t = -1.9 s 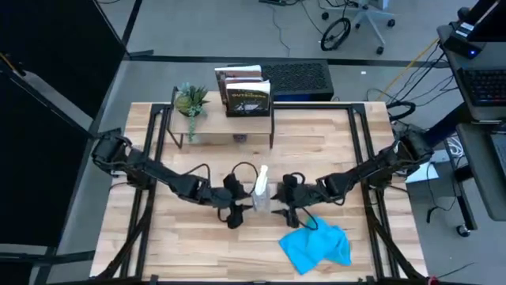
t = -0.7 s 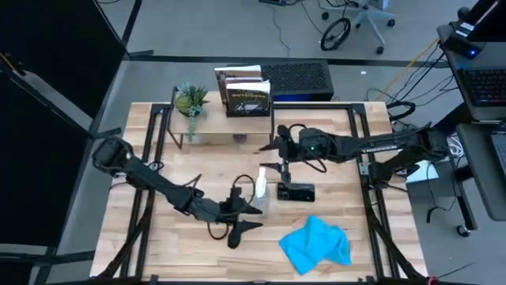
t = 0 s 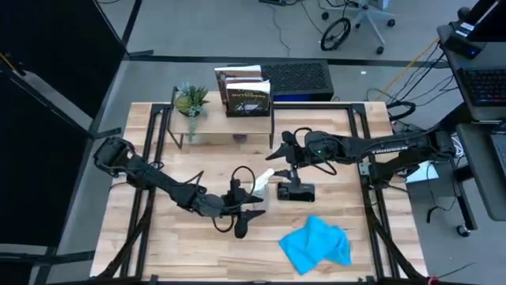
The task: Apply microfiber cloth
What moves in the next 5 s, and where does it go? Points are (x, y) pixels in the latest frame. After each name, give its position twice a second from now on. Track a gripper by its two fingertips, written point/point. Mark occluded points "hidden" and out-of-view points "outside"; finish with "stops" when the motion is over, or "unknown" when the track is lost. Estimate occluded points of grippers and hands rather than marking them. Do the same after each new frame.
left gripper: (264, 199)/(266, 211) (265, 196)/(267, 207) (264, 195)/(266, 206) (262, 194)/(265, 205) (258, 193)/(260, 204) (251, 195)/(255, 206) (250, 195)/(254, 206) (249, 193)/(253, 204) (246, 191)/(250, 202) (241, 187)/(246, 198) (239, 177)/(243, 188)
right gripper: (265, 159)/(271, 174) (266, 175)/(273, 189) (268, 179)/(273, 194) (268, 183)/(272, 199) (272, 187)/(275, 202) (273, 174)/(273, 188) (267, 167)/(266, 181) (266, 176)/(266, 189) (270, 187)/(270, 200) (272, 187)/(272, 201) (275, 183)/(276, 197)

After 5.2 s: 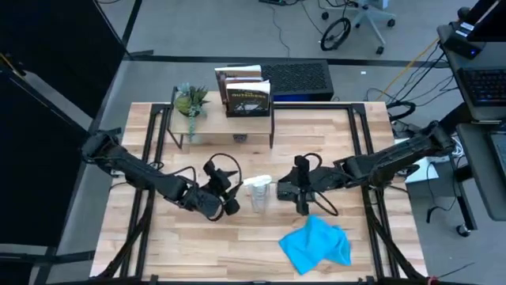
clear spray bottle: (259, 193) (259, 193) (259, 193) (259, 192) (257, 202) (258, 203) (258, 203) (258, 204) stops
left gripper: (239, 171)/(243, 182) (235, 196)/(240, 207) (248, 206)/(254, 216) (253, 207)/(257, 217) (246, 214)/(250, 224) (244, 220)/(247, 230) (240, 195)/(245, 204) (242, 190)/(247, 200) (243, 185)/(248, 196) (245, 181)/(250, 192) (249, 179)/(254, 191)
right gripper: (277, 181)/(278, 196) (279, 167)/(281, 182) (271, 164)/(270, 177) (270, 170)/(268, 183) (270, 184)/(270, 196) (277, 184)/(277, 199) (277, 189)/(274, 203) (276, 188)/(274, 202) (275, 187)/(274, 201) (276, 186)/(275, 200) (279, 185)/(278, 199)

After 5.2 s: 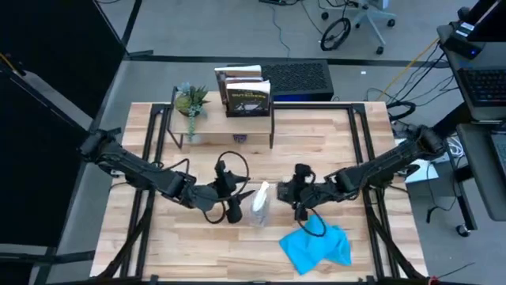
left gripper: (251, 178)/(255, 190) (241, 179)/(246, 190) (239, 182)/(243, 193) stops
right gripper: (281, 185)/(279, 199) (295, 182)/(293, 197) (296, 182)/(294, 200) (297, 183)/(294, 203) (298, 185)/(296, 207) (297, 187)/(296, 208) (297, 188)/(296, 208) stops

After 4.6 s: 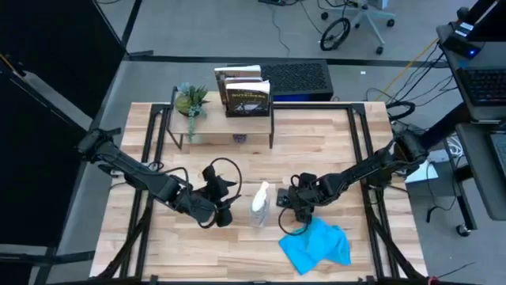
black smartphone: (296, 199) (295, 201) (298, 196) (295, 180) (285, 145) (276, 142) (266, 140) (257, 141) (252, 146) (247, 156) (249, 162)
left gripper: (238, 183)/(242, 195) (238, 183)/(242, 195) (238, 183)/(242, 195) (239, 183)/(244, 195) (243, 178)/(248, 189) (250, 166)/(255, 177) (257, 154)/(262, 165) (253, 149)/(258, 161) (250, 150)/(253, 157) (247, 157)/(249, 160) (249, 164)/(251, 167)
right gripper: (296, 190)/(294, 210) (296, 192)/(293, 211) (299, 187)/(295, 206) (297, 171)/(291, 188) (285, 137)/(279, 156) (276, 135)/(270, 154) (266, 132)/(260, 151) (257, 133)/(250, 153) (257, 138)/(249, 158) (276, 148)/(269, 170) (287, 174)/(282, 196)

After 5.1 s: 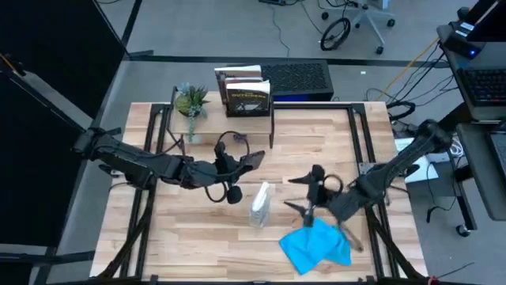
black smartphone: (250, 163) (251, 165) (251, 165) (252, 166) (258, 172) (259, 177) (261, 177) (260, 175) (256, 167) (240, 168) (229, 177)
left gripper: (250, 165)/(251, 168) (251, 165)/(252, 169) (251, 165)/(252, 169) (252, 167)/(254, 170) (259, 173)/(260, 176) (259, 178)/(260, 181) (261, 177)/(262, 181) (260, 175)/(261, 179) (256, 167)/(257, 171) (239, 170)/(241, 173) (228, 180)/(230, 183)
right gripper: (288, 180)/(283, 202) (274, 184)/(269, 205) (268, 185)/(262, 209) (264, 186)/(255, 212) (263, 187)/(252, 212) (261, 190)/(251, 215) (260, 193)/(255, 215) (259, 196)/(253, 210) (258, 193)/(253, 211) (259, 190)/(255, 210) (259, 188)/(255, 209)

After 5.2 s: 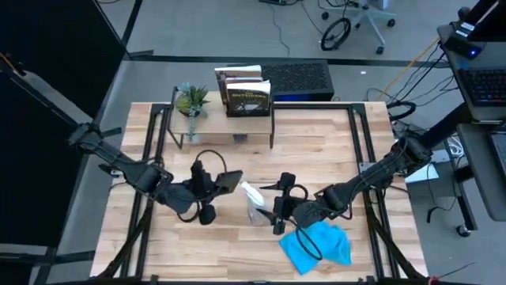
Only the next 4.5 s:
clear spray bottle: (257, 204) (257, 203) (256, 203) (255, 203) (253, 202) (252, 200) stops
black smartphone: (226, 183) (236, 186) (236, 185) (234, 184) (235, 184) (235, 183) (233, 181) (236, 173) stops
left gripper: (226, 185)/(228, 188) (236, 188)/(237, 192) (236, 188)/(238, 191) (234, 187)/(236, 190) (235, 187)/(237, 190) (236, 185)/(237, 188) (233, 183)/(235, 186) (236, 176)/(237, 179) stops
right gripper: (259, 188)/(255, 208) (258, 188)/(255, 208) (262, 185)/(259, 207) (254, 186)/(256, 208) (252, 185)/(255, 208) (252, 181)/(254, 203) (253, 178)/(257, 199) (252, 176)/(255, 198) (252, 177)/(254, 199) (251, 177)/(248, 199)

